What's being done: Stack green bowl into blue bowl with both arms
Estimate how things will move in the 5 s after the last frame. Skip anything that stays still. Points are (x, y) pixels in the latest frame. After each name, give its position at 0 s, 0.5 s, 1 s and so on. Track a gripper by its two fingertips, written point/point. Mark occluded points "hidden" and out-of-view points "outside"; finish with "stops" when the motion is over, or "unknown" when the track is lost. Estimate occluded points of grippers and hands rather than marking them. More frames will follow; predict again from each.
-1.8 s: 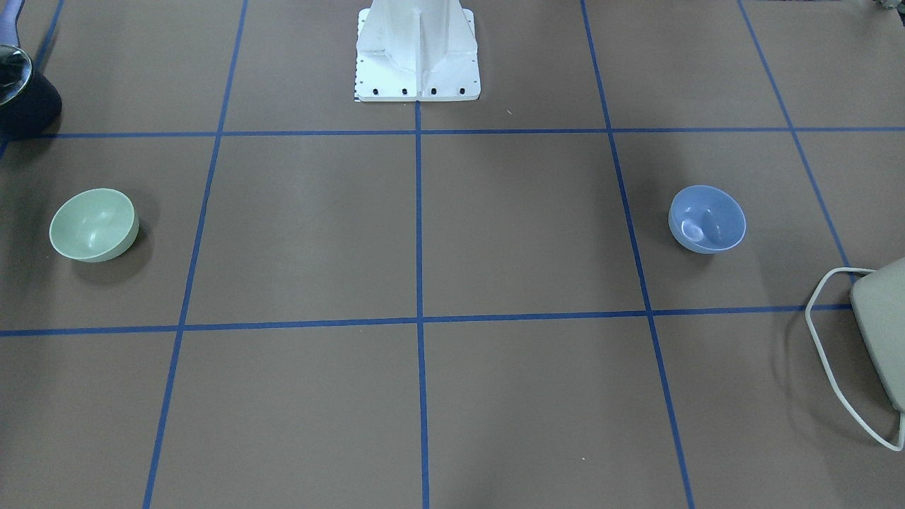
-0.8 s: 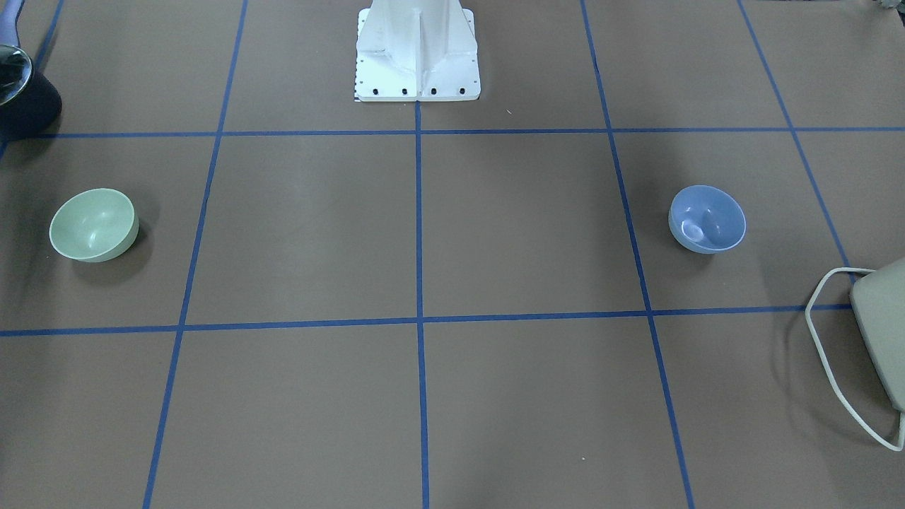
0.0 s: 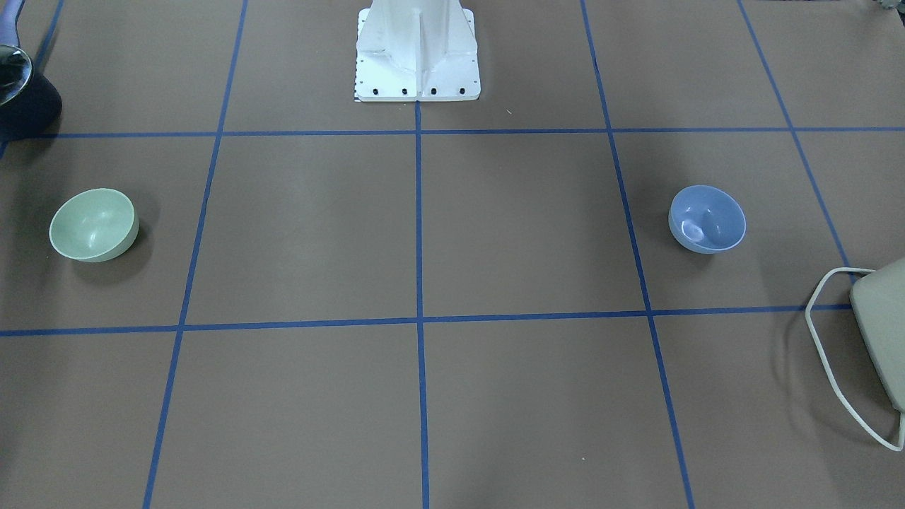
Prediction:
robot's left gripper: outside outside outside/(880, 210) (858, 236)/(806, 227) (815, 252)/(766, 244) (789, 256)/(743, 248) (786, 252)/(740, 244) (765, 240)/(721, 233) (758, 233)/(717, 227) (747, 234)/(722, 230) (737, 233)/(731, 232)

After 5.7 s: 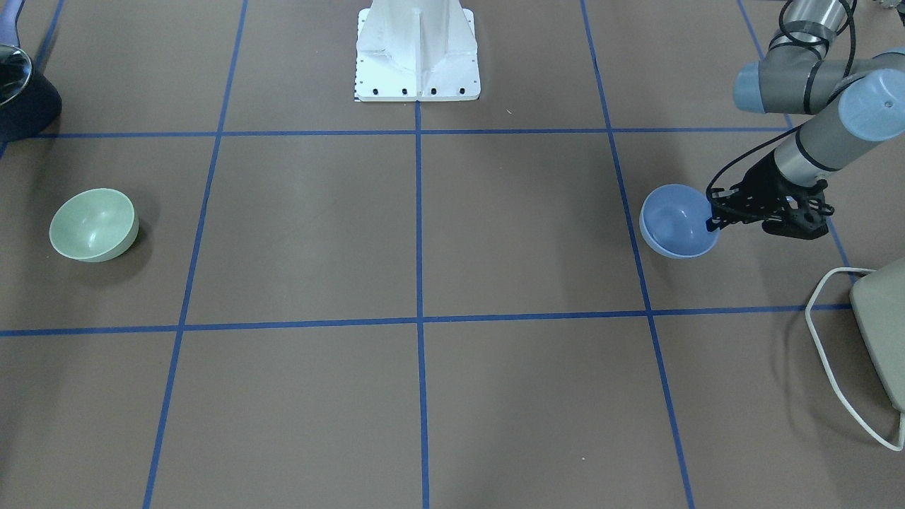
blue bowl: (679, 221) (592, 222) (520, 217) (450, 212) (439, 217) (430, 222) stops
robot's left gripper: (709, 228)/(707, 228) (635, 226)/(633, 226) (537, 211)/(535, 211) (488, 207)/(486, 207) (469, 215)/(467, 215) (463, 223)/(461, 223) (462, 220)/(458, 220) (476, 208)/(440, 210) (529, 205)/(478, 205) (558, 207)/(505, 207) (560, 208)/(507, 207)
robot's right gripper: outside outside outside (54, 230)/outside (83, 232)/(27, 244) (87, 233)/(31, 243) (86, 233)/(30, 244) (82, 230)/(27, 241) (73, 223)/(19, 234) (78, 232)/(30, 243) (79, 236)/(65, 239)

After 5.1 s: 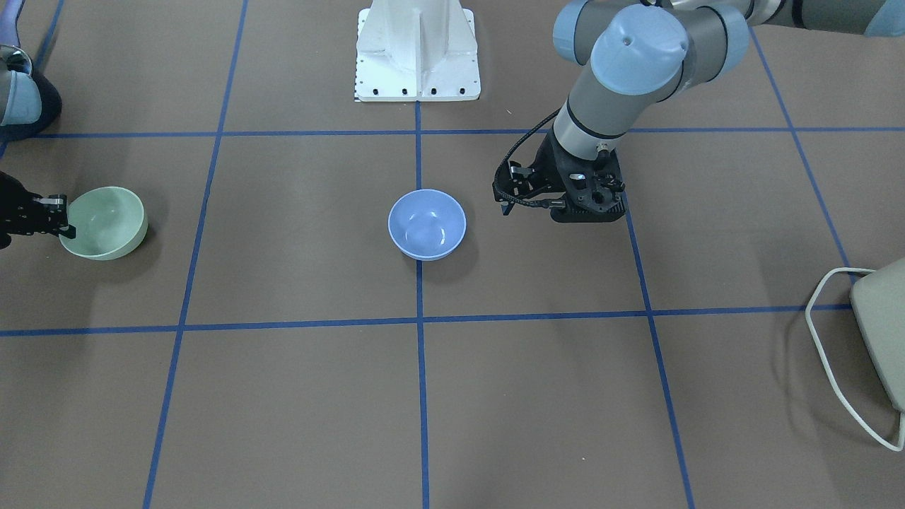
green bowl: (103, 223) (117, 228) (132, 232) (194, 229) (301, 217) (406, 205) (422, 221) stops
robot's left gripper: (560, 208)/(507, 208) (571, 207)/(518, 206) (648, 209)/(594, 203) (722, 198)/(669, 188) (777, 183)/(727, 170) (841, 186)/(791, 172) (889, 188)/(836, 172) (894, 189)/(841, 173) stops
robot's right gripper: (77, 235)/(71, 237) (80, 234)/(78, 234) (93, 236)/(91, 237) (162, 243)/(160, 243) (299, 216)/(297, 217) (372, 210)/(370, 210) (393, 224)/(391, 224) (396, 236)/(394, 236) (397, 230)/(395, 230) stops

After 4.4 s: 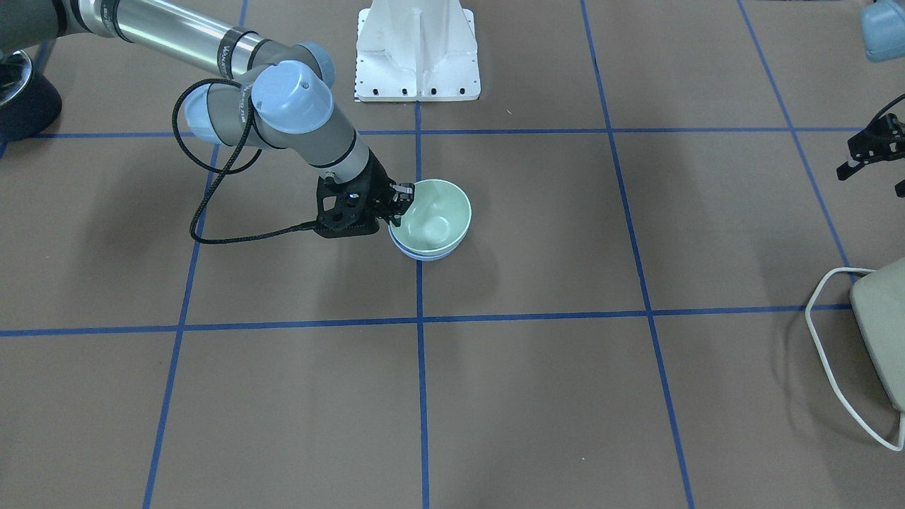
robot's left gripper: (895, 193)/(841, 176) (895, 192)/(841, 176) (895, 192)/(841, 176) (895, 192)/(841, 176) (895, 192)/(841, 176) outside/(851, 175) outside/(886, 169) outside outside outside outside
robot's right gripper: (401, 225)/(398, 225) (396, 226)/(394, 226) (395, 226)/(393, 226) (399, 225)/(395, 226) (414, 221)/(369, 226) (307, 253)/(253, 259) (66, 290)/(1, 304) outside outside outside outside

